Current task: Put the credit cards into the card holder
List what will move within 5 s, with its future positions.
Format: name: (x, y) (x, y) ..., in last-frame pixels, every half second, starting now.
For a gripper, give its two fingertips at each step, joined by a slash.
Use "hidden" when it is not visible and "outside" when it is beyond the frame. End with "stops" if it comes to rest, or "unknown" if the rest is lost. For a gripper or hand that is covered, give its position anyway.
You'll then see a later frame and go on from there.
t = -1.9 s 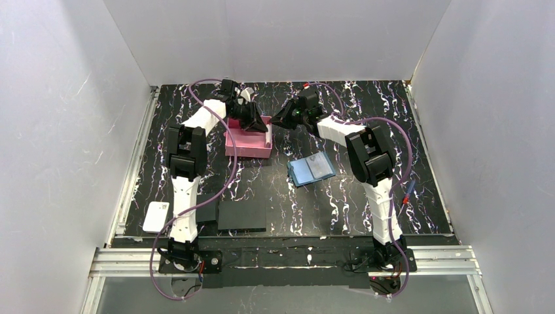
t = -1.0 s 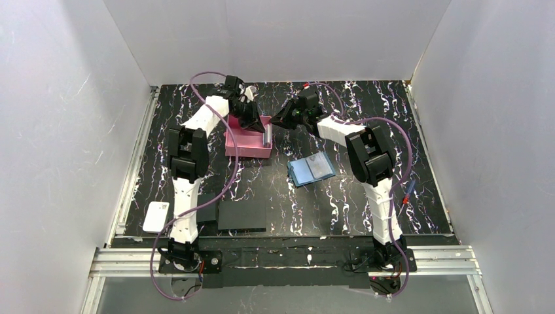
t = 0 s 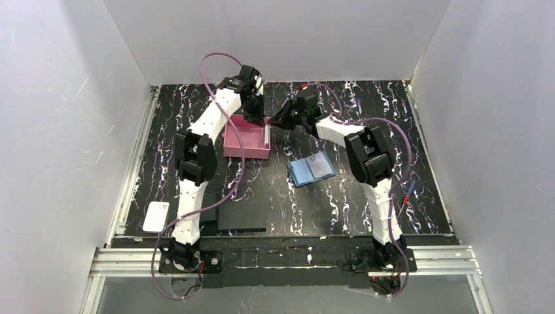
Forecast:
white card with black stripe: (265, 134) (258, 129) (248, 122) (244, 107) (245, 98) (244, 99) (238, 105) (228, 113) (214, 122) (209, 128) (218, 126)
white card with black stripe: (266, 134) (259, 129) (250, 122) (247, 107) (247, 98) (251, 99) (258, 105) (261, 108) hidden hidden hidden
white card with black stripe: (267, 135) (266, 135) (265, 136) (265, 136) (265, 136) (263, 137) (258, 139) (256, 140) (256, 140) (256, 140) hidden
robot's left gripper: (264, 126)/(265, 126) (258, 121)/(259, 121) (245, 114)/(245, 114) (239, 101)/(239, 100) (239, 93)/(240, 93) (239, 93)/(240, 93) (232, 104)/(233, 104) (221, 117)/(222, 116) (200, 119)/(201, 119) (199, 124)/(200, 124) (215, 124)/(216, 123)
robot's right gripper: (269, 122)/(270, 123) (269, 122)/(269, 123) (264, 119)/(272, 122) (254, 113)/(260, 117) (252, 109)/(252, 113) (253, 110)/(253, 110) (263, 115)/(263, 115) (254, 123)/(254, 123) (257, 133)/(257, 133) (261, 136)/(262, 136) (252, 145)/(266, 138)

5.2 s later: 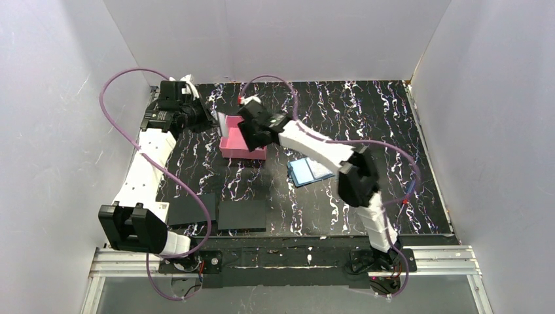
white card with black stripe: (223, 125) (265, 128) (290, 129) (299, 129) (299, 132) (300, 154) (303, 161) (304, 166) (305, 168) stops
robot's left gripper: (217, 124)/(218, 123) (272, 130)/(273, 130) (283, 127)/(283, 126) (292, 130)/(293, 129) (293, 135)/(294, 135) (300, 160)/(300, 159) (301, 163)/(301, 162) (299, 170)/(300, 169) stops
robot's right gripper: (253, 145)/(267, 138) (294, 156)/(302, 156) (303, 135)/(302, 136) (304, 131)/(304, 131) (306, 132)/(306, 134) (319, 153)/(328, 156) (323, 160)/(333, 162) stops

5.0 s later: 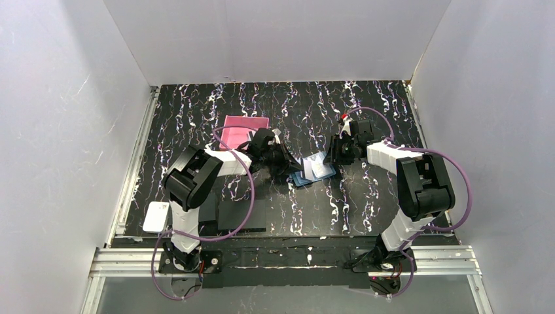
white card with black stripe: (308, 168) (310, 166) (309, 165) (309, 164) (312, 163) (313, 165) (314, 166) (316, 166) (317, 166) stops
robot's left gripper: (303, 169)/(303, 168) (304, 165)/(304, 165) (303, 164)/(304, 163) (302, 165)/(303, 165) (303, 167)/(306, 165) (297, 167)/(309, 163) (306, 168)/(317, 164) (311, 166)/(323, 164) (309, 166)/(323, 163) (313, 163)/(327, 161) (313, 164)/(329, 163)

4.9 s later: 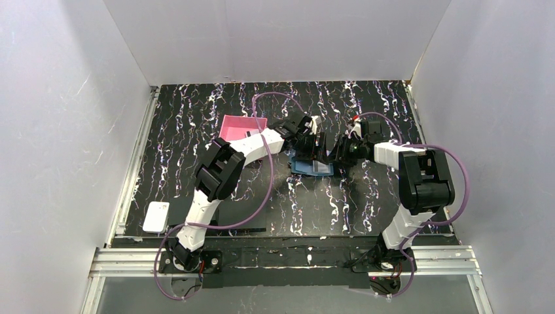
robot's left gripper: (314, 163)/(329, 163) (306, 155)/(324, 151) (242, 115)/(257, 105) (239, 125)/(248, 119) (239, 130)/(248, 125) (245, 134)/(256, 127) (249, 135)/(260, 128) (256, 133)/(262, 127) (262, 127)/(266, 122) (260, 129)/(265, 124) (256, 136)/(265, 129)
robot's right gripper: (325, 160)/(331, 163) (329, 151)/(344, 155) (269, 113)/(285, 113) (254, 118)/(256, 118) (256, 129)/(263, 127) (263, 132)/(271, 131) (261, 132)/(268, 131) (267, 131)/(268, 131) stops

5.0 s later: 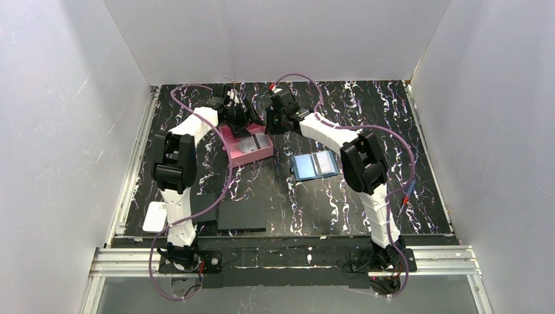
robot's left gripper: (252, 135)/(264, 124) (256, 130)/(267, 118) (259, 130)/(270, 116) (254, 137)/(269, 126) (250, 139)/(265, 128) (248, 140)/(264, 129) (251, 140)/(266, 128) (258, 136)/(271, 124) (248, 136)/(263, 124) (241, 135)/(253, 127) (241, 148)/(256, 137)
robot's right gripper: (266, 133)/(267, 133) (266, 133)/(266, 133) (265, 138)/(270, 138) (265, 136)/(271, 135) (267, 143)/(269, 142) (268, 142)/(270, 142) (267, 143)/(270, 142) (266, 144)/(269, 143) (269, 146)/(273, 145) (265, 149)/(283, 144) (276, 136)/(295, 129)

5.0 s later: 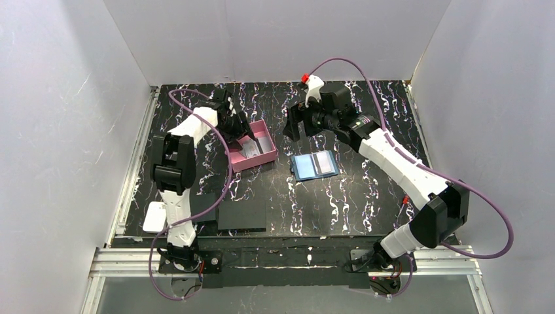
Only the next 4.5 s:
robot's left gripper: (243, 148)/(255, 140) (241, 146)/(252, 140) (247, 150)/(258, 144) (244, 153)/(260, 145) (243, 155)/(260, 146) (248, 148)/(258, 143) (253, 146)/(262, 141) (259, 145)/(264, 143) (263, 142)/(266, 140) (265, 139)/(268, 137)

